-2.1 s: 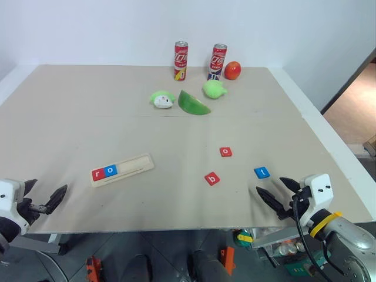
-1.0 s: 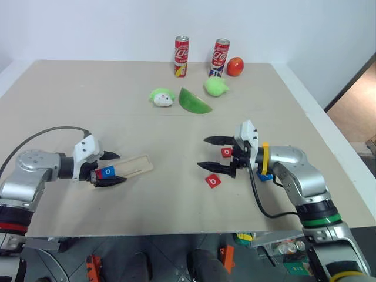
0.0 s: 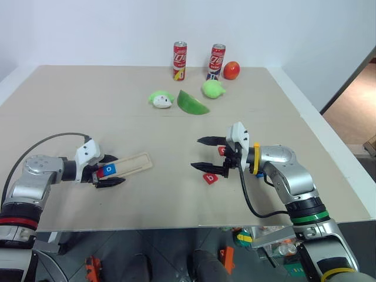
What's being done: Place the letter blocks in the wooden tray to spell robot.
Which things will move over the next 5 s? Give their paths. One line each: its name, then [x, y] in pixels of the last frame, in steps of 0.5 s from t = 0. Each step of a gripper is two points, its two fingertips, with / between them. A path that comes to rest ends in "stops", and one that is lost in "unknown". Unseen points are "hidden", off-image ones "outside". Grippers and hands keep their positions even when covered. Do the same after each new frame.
wooden tray: [121, 169] [150, 175] [172, 178] [175, 175] [178, 173] stops
red letter r block: [98, 173] [125, 175] [148, 175] [152, 172] [156, 169] stops
blue letter o block: [109, 170] [137, 173] [160, 175] [163, 172] [167, 170] stops
red letter b block: [210, 177] [213, 178] [216, 179] [216, 179] [217, 179] [217, 180] [216, 183] [217, 184] [211, 182] [182, 164] [179, 168]
red letter o block: [224, 151] [228, 152] [230, 153] [231, 153] [231, 153] [231, 153] [230, 152] [230, 152] [230, 152] hidden [231, 152]
left gripper: [118, 159]/[126, 179] [147, 164]/[151, 185] [168, 168]/[170, 191] [167, 168]/[170, 193] [165, 168]/[171, 196] [165, 173]/[173, 201] [166, 175]/[176, 202] [166, 175]/[176, 203] [161, 172]/[173, 200] [144, 163]/[162, 181] [145, 167]/[163, 186]
right gripper: [197, 140]/[190, 164] [208, 145]/[203, 169] [216, 151]/[212, 175] [213, 157]/[212, 182] [211, 164]/[212, 189] [211, 171]/[214, 196] [215, 177]/[217, 204] [215, 177]/[214, 193] [211, 177]/[209, 189] [181, 158]/[179, 170] [179, 162]/[176, 175]

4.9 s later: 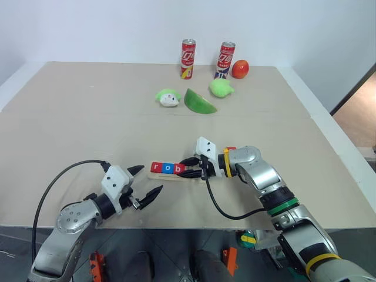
red letter o block: [231, 152] [231, 152] [231, 152] [230, 152] hidden [227, 154] [224, 163] [221, 173] [220, 181] stops
left gripper: [145, 166]/[163, 185] [146, 168]/[164, 187] [147, 168]/[165, 188] [147, 167]/[165, 187] [153, 169]/[171, 192] [162, 169]/[179, 195] [164, 170]/[180, 196] [165, 172]/[181, 198] [167, 173]/[182, 200] [168, 174]/[182, 201] [168, 176]/[181, 203]
right gripper: [179, 163]/[176, 175] [180, 156]/[176, 179] [184, 147]/[180, 152] [178, 158]/[177, 160] [201, 133]/[197, 137] [206, 137]/[204, 138] [209, 152]/[207, 154] [213, 168]/[210, 170] [216, 177]/[214, 183] [219, 169]/[221, 188] [218, 167]/[223, 193]

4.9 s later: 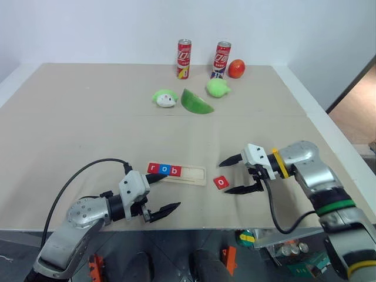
red letter o block: [221, 182] [222, 183] [223, 184] [221, 192] [202, 159] [193, 166] [190, 170] stops
left gripper: [168, 175]/[181, 203] [167, 177]/[180, 205] [166, 179]/[180, 206] [166, 177]/[179, 204] [154, 165]/[173, 186] [154, 167]/[173, 187] [155, 168]/[174, 188] [156, 169]/[174, 189] [159, 173]/[176, 196] [167, 181]/[180, 209] [172, 183]/[182, 213]
right gripper: [219, 166]/[224, 192] [217, 172]/[222, 198] [216, 178]/[220, 203] [216, 186]/[215, 198] [199, 153]/[196, 165] [190, 160]/[187, 172] [187, 164]/[184, 175] [186, 165]/[184, 176] [197, 155]/[191, 166] [224, 131]/[208, 142] [242, 145]/[231, 151]

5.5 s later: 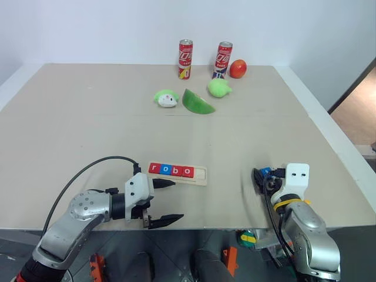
blue letter t block: [266, 173] [249, 172] [227, 171] [218, 170] [217, 171] [217, 171] [218, 171] [218, 172] [219, 172] [217, 171] [214, 172]
left gripper: [176, 183]/[184, 215] [176, 184]/[184, 215] [176, 184]/[184, 215] [172, 177]/[183, 207] [168, 168]/[182, 195] [163, 168]/[179, 194] [162, 169]/[178, 195] [164, 170]/[180, 196] stops
right gripper: [258, 170]/[254, 169] [244, 169]/[240, 170] [223, 168]/[220, 170] [230, 157]/[217, 160] [223, 154]/[217, 169] [211, 158]/[214, 181] [214, 163]/[214, 186] [215, 165]/[214, 189] [216, 166]/[212, 188] [219, 166]/[214, 181] [220, 169]/[214, 177]

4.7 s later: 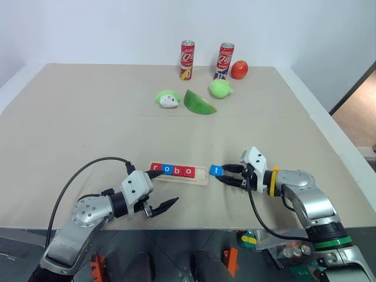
wooden tray: [178, 173] [178, 173] [178, 173] [178, 173] [178, 173] [178, 173] [178, 174] [181, 178] [185, 182] stops
red letter r block: [156, 168] [156, 168] [156, 168] [156, 168] [156, 168] [156, 168] [156, 170] [159, 178] [164, 188] stops
blue letter o block: [167, 169] [167, 169] [167, 169] [167, 169] [167, 169] [167, 169] [167, 170] [170, 176] [175, 182] stops
red letter b block: [178, 171] [178, 171] [178, 171] [178, 171] [178, 171] [178, 171] [178, 171] [181, 174] [185, 178] stops
blue letter t block: [216, 170] [214, 164] [208, 161] [201, 172] [202, 172] [202, 173] [202, 172] [203, 171] stops
left gripper: [164, 172]/[179, 197] [164, 172]/[178, 198] [163, 173]/[178, 198] [162, 174]/[177, 198] [162, 174]/[177, 198] [162, 174]/[177, 198] [162, 173]/[177, 198] [163, 174]/[177, 199] [160, 173]/[175, 198] [153, 170]/[169, 193] [149, 172]/[166, 194]
right gripper: [221, 167]/[215, 176] [219, 161]/[214, 171] [213, 157]/[208, 168] [205, 167]/[202, 179] [207, 168]/[203, 179] [207, 168]/[204, 180] [206, 167]/[203, 180] [205, 162]/[202, 180] [212, 151]/[207, 168] [212, 164]/[209, 167] [208, 170]/[207, 172]

